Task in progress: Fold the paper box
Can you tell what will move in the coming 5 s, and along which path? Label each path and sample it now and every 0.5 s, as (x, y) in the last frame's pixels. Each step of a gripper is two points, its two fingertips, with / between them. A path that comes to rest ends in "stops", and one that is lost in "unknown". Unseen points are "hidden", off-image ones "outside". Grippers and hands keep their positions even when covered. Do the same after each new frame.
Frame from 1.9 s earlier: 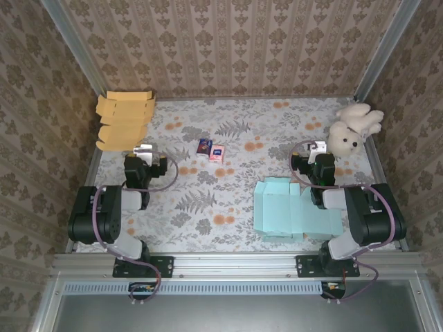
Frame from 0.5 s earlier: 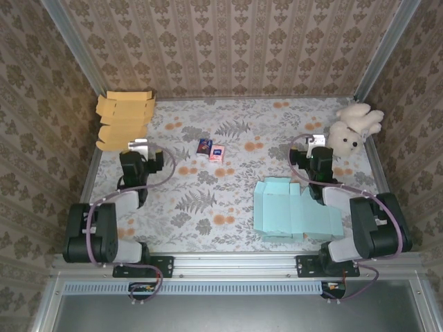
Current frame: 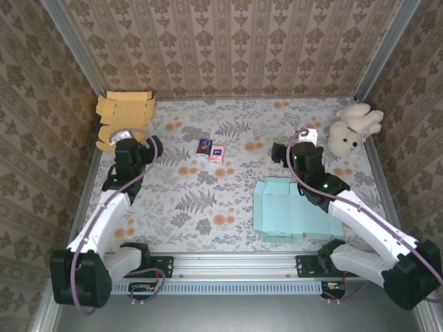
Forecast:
light blue paper box: (294, 211) (294, 211) (294, 211) (293, 210) (285, 203) (280, 191) (280, 190) (280, 190) (280, 190) (270, 182) (261, 177)
robot's left gripper: (131, 153)/(153, 140) (162, 180)/(183, 172) (163, 184)/(183, 177) (162, 185)/(183, 177) (161, 185)/(182, 177) (162, 188)/(184, 181) (163, 188)/(185, 181) (163, 188)/(185, 181) (163, 188)/(185, 181) (163, 187)/(186, 181) (169, 189)/(191, 183)
robot's right gripper: (280, 143)/(307, 146) (256, 189)/(282, 186) (259, 209)/(283, 206) (253, 213)/(277, 211) (243, 200)/(266, 200) (242, 167)/(263, 175) (245, 157)/(267, 164) (259, 172)/(282, 178) (259, 184)/(282, 190) (243, 179)/(264, 188) (243, 169)/(261, 182)

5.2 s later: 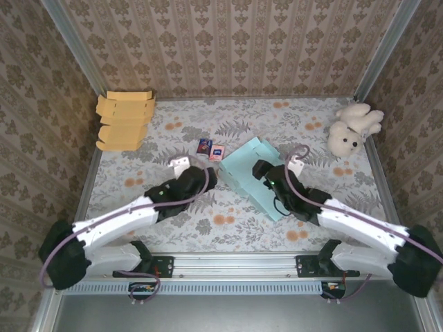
light blue paper box: (260, 177) (260, 177) (260, 177) (260, 177) (261, 176) (270, 174) (270, 175) (251, 185) stops
robot's left gripper: (184, 179)/(208, 172) (208, 182)/(226, 173) (217, 182)/(230, 175) (221, 182)/(231, 177) (226, 181)/(229, 179) (234, 172)/(234, 172) (237, 156)/(237, 156) (222, 161)/(222, 161) stops
robot's right gripper: (260, 165)/(280, 177) (293, 181)/(319, 188) (293, 186)/(319, 191) (291, 185)/(317, 190) (291, 185)/(317, 190) (291, 185)/(316, 190) (286, 184)/(304, 182) (267, 158)/(281, 147) (268, 160)/(277, 146) (276, 161)/(280, 151) (274, 161)/(277, 153)

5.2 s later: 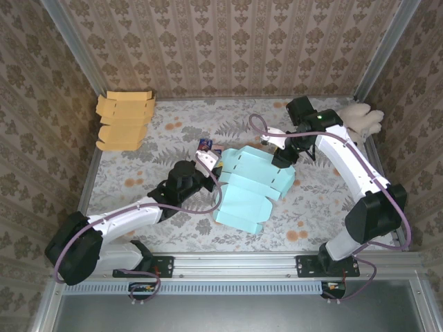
robot's left gripper: (220, 163)/(221, 163) (221, 162)/(221, 163) (220, 163)/(220, 163) (217, 161)/(219, 163) (217, 165)/(219, 166) (231, 171)/(232, 171) (227, 158)/(228, 158) (243, 163)/(243, 163) (241, 163)/(242, 163) (227, 164)/(228, 165) (216, 171)/(217, 171)
robot's right gripper: (273, 163)/(276, 155) (273, 163)/(274, 158) (273, 164)/(274, 162) (272, 164)/(272, 164) (271, 166)/(271, 166) (272, 166)/(272, 166) (271, 168)/(271, 167) stops

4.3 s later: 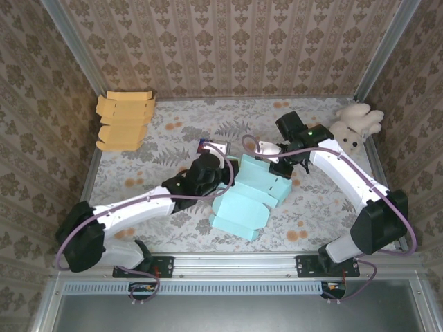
light blue paper box: (248, 194) (249, 194) (249, 193) (250, 192) (252, 192) (253, 192) (253, 194) (252, 196) (247, 198) (242, 202) (246, 208)
robot's left gripper: (236, 162)/(237, 162) (221, 169)/(222, 169) (217, 173)/(217, 173) (217, 175)/(217, 175) (221, 178)/(221, 178) (236, 177)/(236, 177) (244, 179)/(244, 179) (226, 179)/(227, 179) (194, 182)/(196, 182) (186, 183)/(188, 184) (192, 186)/(193, 186)
robot's right gripper: (271, 170)/(271, 169) (272, 171)/(272, 170) (272, 170)/(272, 170) (272, 170)/(272, 170) (272, 171)/(272, 170) (273, 171)/(273, 170) (273, 172)/(273, 172) (273, 170)/(273, 170) (262, 170)/(262, 169) (250, 171)/(250, 170) (252, 176)/(252, 175)

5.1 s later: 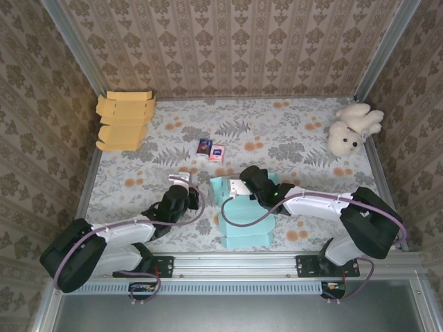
robot's left gripper: (193, 186)/(194, 186) (200, 182)/(201, 183) (206, 185)/(207, 185) (206, 189)/(209, 190) (205, 190)/(211, 194) (207, 192)/(214, 197) (210, 193)/(216, 198) (215, 193)/(220, 198) (218, 195)/(222, 199) (219, 195)/(224, 200) (222, 194)/(228, 199)

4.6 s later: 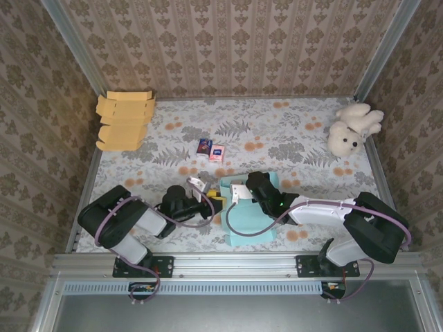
light blue paper box: (249, 207) (248, 207) (246, 206) (245, 205) (245, 205) (245, 204) (242, 202) (239, 199) (233, 201) (232, 206) (233, 207)
robot's left gripper: (220, 194)/(225, 200) (221, 193)/(227, 198) (219, 194)/(226, 199) (216, 194)/(224, 199) (216, 190)/(224, 195) (216, 186)/(224, 189) (215, 184)/(217, 185) (214, 182)/(215, 182) (212, 177)/(214, 178) (224, 180)/(225, 181) (227, 180)/(228, 181)
robot's right gripper: (252, 175)/(252, 174) (250, 174)/(250, 173) (249, 177)/(249, 177) (247, 177)/(247, 177) (247, 177)/(247, 177) (247, 178)/(247, 177) (245, 177)/(245, 177) (245, 178)/(245, 176) (252, 183)/(257, 173) (259, 180)/(270, 172) (254, 188)/(264, 180)

